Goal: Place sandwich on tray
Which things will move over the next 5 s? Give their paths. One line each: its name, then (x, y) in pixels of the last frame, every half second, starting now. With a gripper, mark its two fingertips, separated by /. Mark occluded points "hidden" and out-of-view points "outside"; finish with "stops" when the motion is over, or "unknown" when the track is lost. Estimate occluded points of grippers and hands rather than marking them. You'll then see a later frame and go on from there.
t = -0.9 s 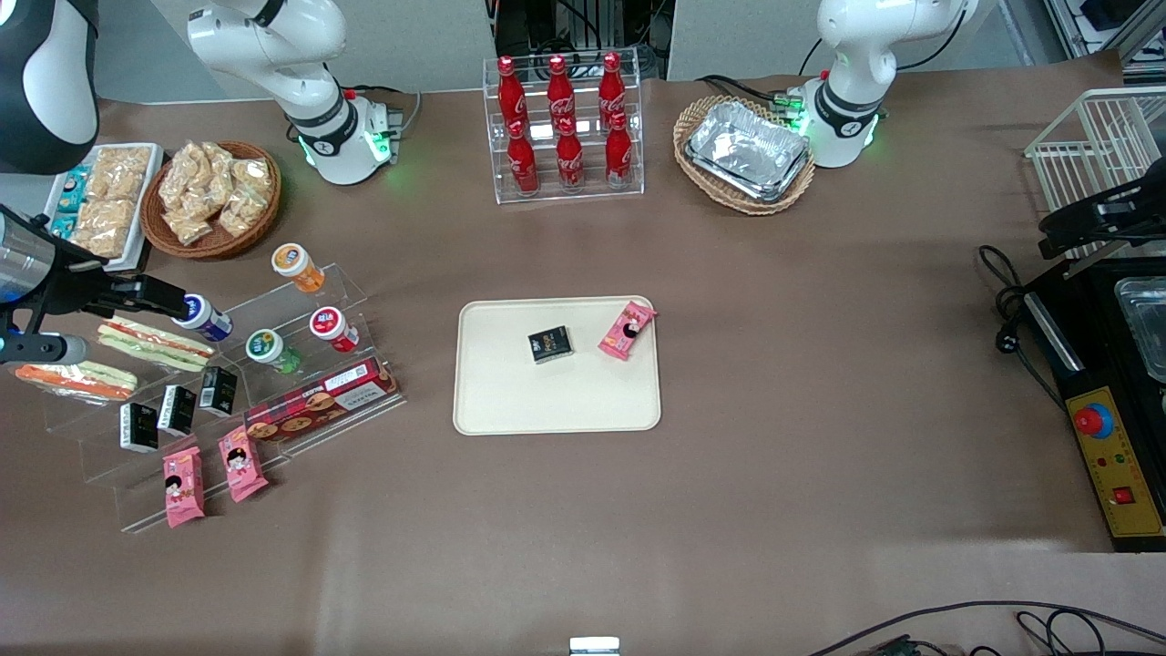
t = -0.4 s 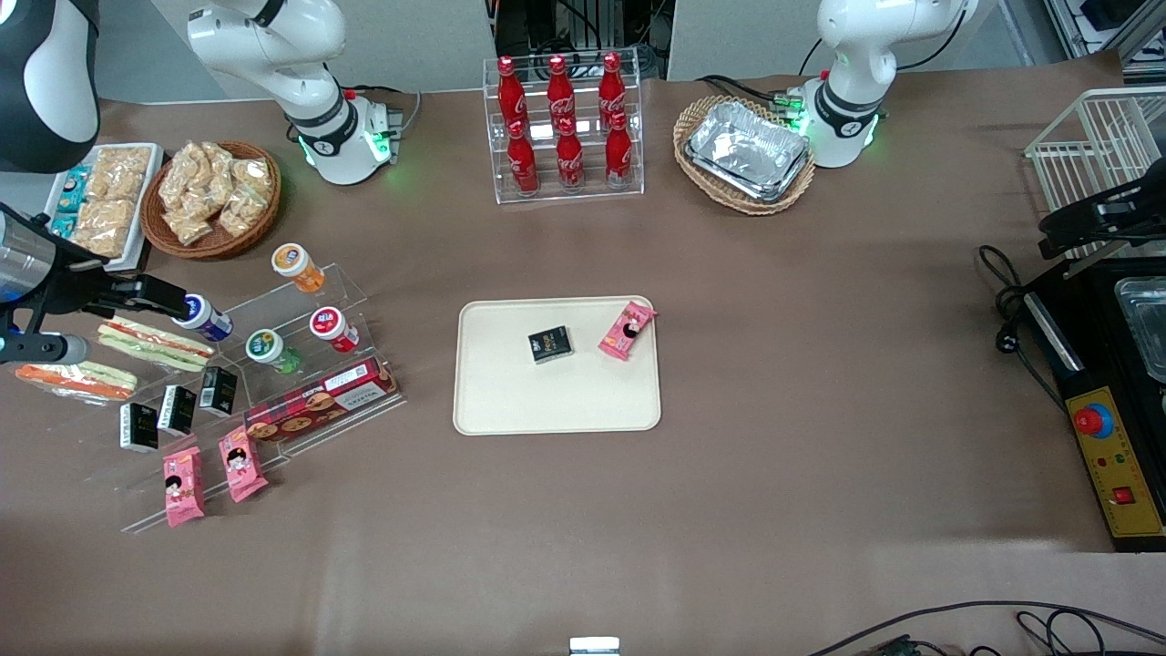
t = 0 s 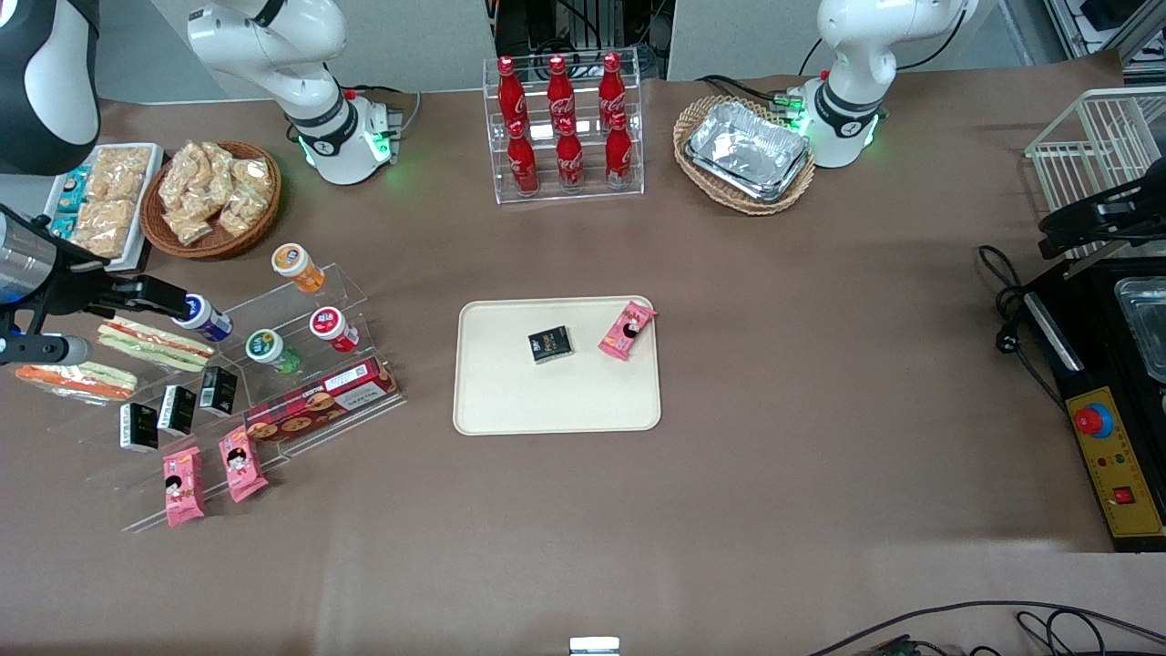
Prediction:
wrapped sandwich with orange filling: (76, 377) (76, 377) (76, 377) (76, 377) (76, 377) (76, 377) (76, 377) (76, 377) (75, 381) (60, 387) (106, 394)
gripper: (118, 313)/(185, 314) (69, 306)/(135, 309) outside/(38, 304) outside outside/(26, 323) outside/(33, 336) (41, 397)/(81, 352) (60, 395)/(95, 353) (77, 389)/(92, 370) (57, 394)/(69, 379) (80, 405)/(93, 387)

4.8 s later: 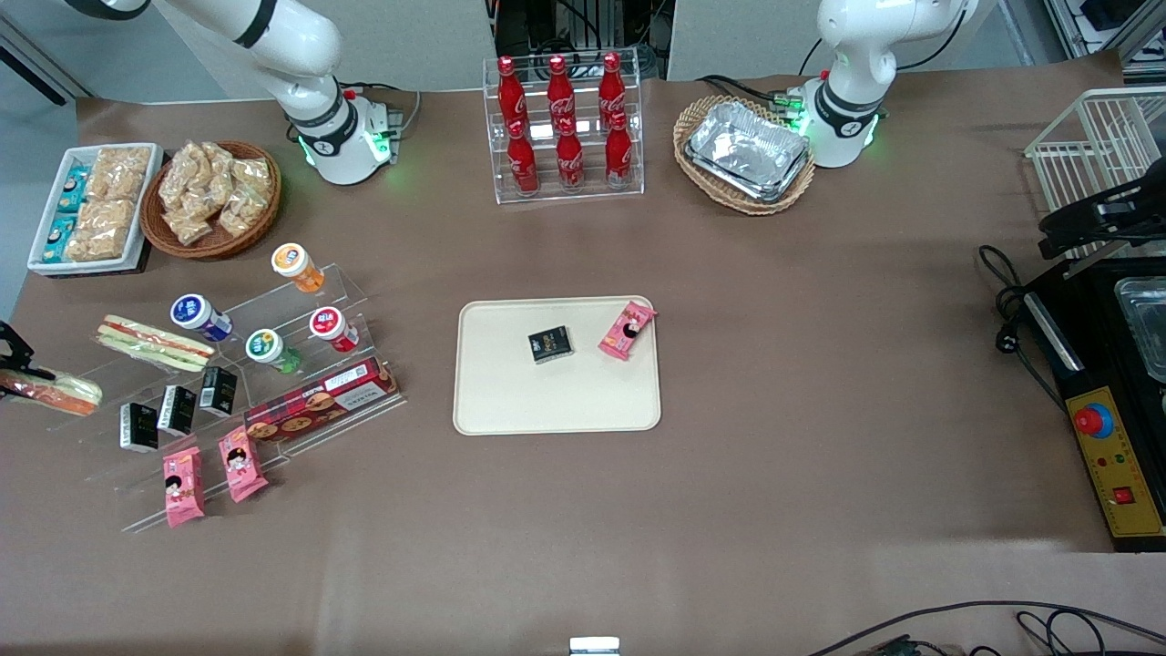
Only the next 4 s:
wrapped sandwich with orange filling: (42, 388) (198, 404) (347, 417) (472, 424) (542, 402) (553, 398) stops
gripper: (41, 396)/(53, 379) (173, 414)/(186, 396) (351, 424)/(364, 407) (478, 428)/(488, 412) (553, 402)/(560, 386) (564, 410)/(573, 389) (541, 427)/(566, 380) (424, 419)/(469, 373) (283, 383)/(345, 344)

